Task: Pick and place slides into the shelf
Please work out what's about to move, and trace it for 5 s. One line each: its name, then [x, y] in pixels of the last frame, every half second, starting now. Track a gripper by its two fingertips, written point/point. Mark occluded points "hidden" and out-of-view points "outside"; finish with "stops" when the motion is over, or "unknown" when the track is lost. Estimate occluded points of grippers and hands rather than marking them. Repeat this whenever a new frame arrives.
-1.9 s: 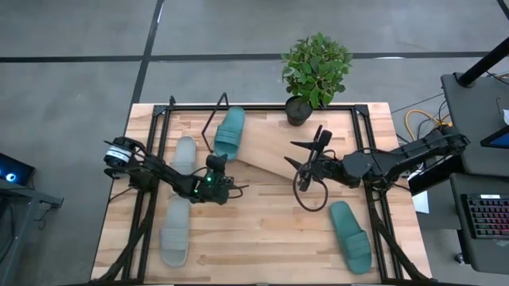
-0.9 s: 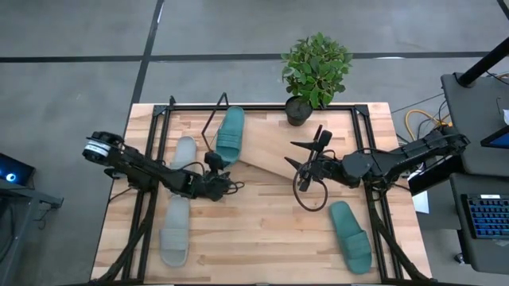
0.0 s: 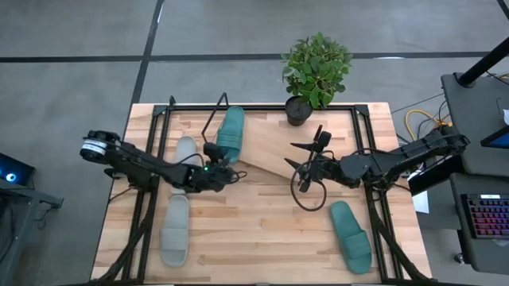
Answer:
robot's left gripper: [229, 149]/[230, 156] [229, 141]/[230, 148] [229, 140]/[229, 145] [228, 142]/[228, 142] [227, 141]/[227, 141] [224, 140]/[224, 140] [223, 139]/[223, 139] [224, 137]/[222, 141] [222, 141]/[221, 148] [225, 154]/[228, 164] [229, 167]/[230, 173]
robot's right gripper: [285, 158]/[290, 145] [285, 158]/[290, 145] [285, 159]/[290, 146] [285, 159]/[290, 146] [286, 159]/[290, 146] [286, 160]/[290, 147] [286, 160]/[291, 147] [286, 160]/[291, 147] [286, 161]/[291, 148] [286, 161]/[291, 148] [293, 185]/[295, 172]

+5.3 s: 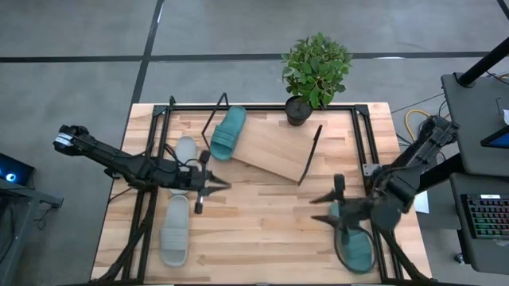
teal slide sandal: [351, 238] [351, 238] [351, 238] [351, 238] [351, 238] [351, 238] [351, 238] [351, 237] [351, 234] [349, 231] [340, 230]
robot's right gripper: [311, 216]/[310, 204] [339, 247]/[334, 235] [349, 271]/[343, 258] [356, 270]/[355, 258] [352, 274]/[352, 262] [353, 271]/[354, 260] [351, 267]/[352, 257] [358, 257]/[359, 251] [358, 250]/[359, 245] [355, 246]/[355, 246] [340, 244]/[340, 244]

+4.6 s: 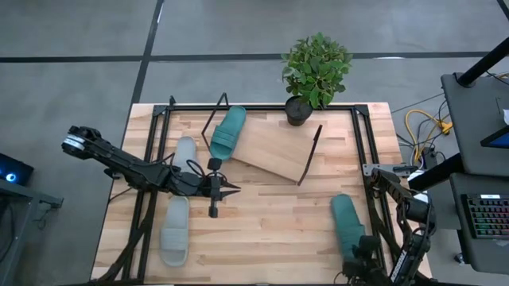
teal slide sandal: [349, 230] [338, 230] [335, 232] [333, 232] [333, 231] [334, 230] [332, 229] [319, 230] [297, 224] [287, 206] [285, 208]
robot's left gripper: [240, 189]/[240, 189] [241, 189]/[241, 190] [240, 189]/[240, 190] [240, 189]/[240, 190] [240, 189]/[240, 190] [240, 189]/[240, 190] [239, 189]/[239, 190] [240, 185]/[240, 186] [238, 181]/[238, 182] [240, 182]/[240, 182] [250, 181]/[250, 188]
robot's right gripper: [353, 246]/[353, 246] [338, 244]/[338, 244] [334, 248]/[334, 248] [335, 259]/[335, 252] [331, 255]/[332, 242] [333, 244]/[334, 233] [335, 234]/[335, 232] [322, 238]/[322, 238] [298, 228]/[298, 228] [292, 208]/[292, 208] [293, 203]/[293, 203]

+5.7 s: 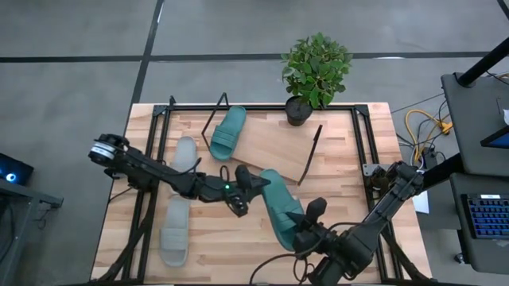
teal slide sandal: [283, 210] [283, 209] [275, 201] [269, 199] [268, 201] [267, 202] [267, 201] [268, 195] [270, 180] [271, 163] [269, 159]
robot's left gripper: [271, 182]/[269, 188] [271, 181]/[270, 183] [261, 176]/[261, 177] [256, 176]/[256, 178] [256, 177]/[256, 179] [256, 177]/[256, 179] [256, 177]/[256, 179] [253, 167]/[254, 178] [246, 185]/[247, 199] [244, 192]/[245, 206] [256, 188]/[257, 200]
robot's right gripper: [287, 213]/[287, 213] [286, 213]/[286, 213] [296, 224]/[297, 218] [299, 233]/[300, 223] [293, 227]/[294, 217] [284, 225]/[284, 214] [282, 219]/[283, 216] [283, 212]/[283, 211] [282, 199]/[282, 198] [279, 181]/[279, 180] [276, 179]/[276, 178]

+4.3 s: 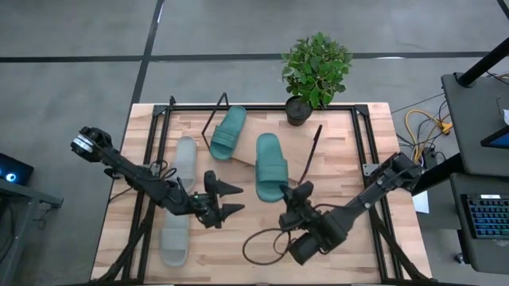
teal slide sandal: [271, 168] [270, 157] [267, 162] [265, 163] [263, 162] [256, 158] [257, 175] [261, 184] [263, 199] stops
robot's left gripper: [243, 191]/[244, 205] [252, 191]/[253, 203] [259, 186]/[260, 198] [260, 186]/[260, 195] [260, 189]/[260, 190] [255, 181]/[256, 182] [247, 201]/[247, 202] [246, 211]/[246, 212] [243, 223]/[243, 224] stops
robot's right gripper: [280, 187]/[280, 186] [277, 178]/[277, 177] [275, 181]/[275, 180] [274, 182]/[274, 181] [273, 182]/[273, 181] [281, 184]/[284, 175] [306, 199]/[310, 191] [310, 201]/[316, 193] [307, 200]/[312, 193] [291, 202]/[292, 195] [287, 191]/[288, 185]

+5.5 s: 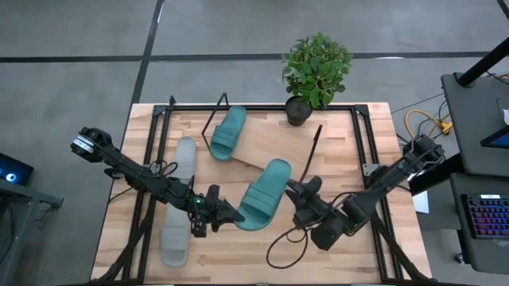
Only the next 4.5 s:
teal slide sandal: [263, 195] [264, 197] [264, 197] [263, 187] [263, 180] [266, 177] [267, 171] stops
robot's left gripper: [244, 220]/[244, 221] [243, 222]/[243, 223] [243, 222]/[243, 222] [242, 209]/[240, 219] [229, 211]/[229, 221] [233, 205]/[235, 214] [238, 202]/[241, 208] [243, 192]/[245, 198] [249, 192]/[250, 199] [253, 192]/[254, 199]
robot's right gripper: [286, 189]/[287, 182] [279, 182]/[280, 175] [279, 179]/[279, 177] [281, 169]/[282, 167] [278, 161]/[278, 160] [280, 157]/[280, 155] [281, 153]/[282, 151] stops

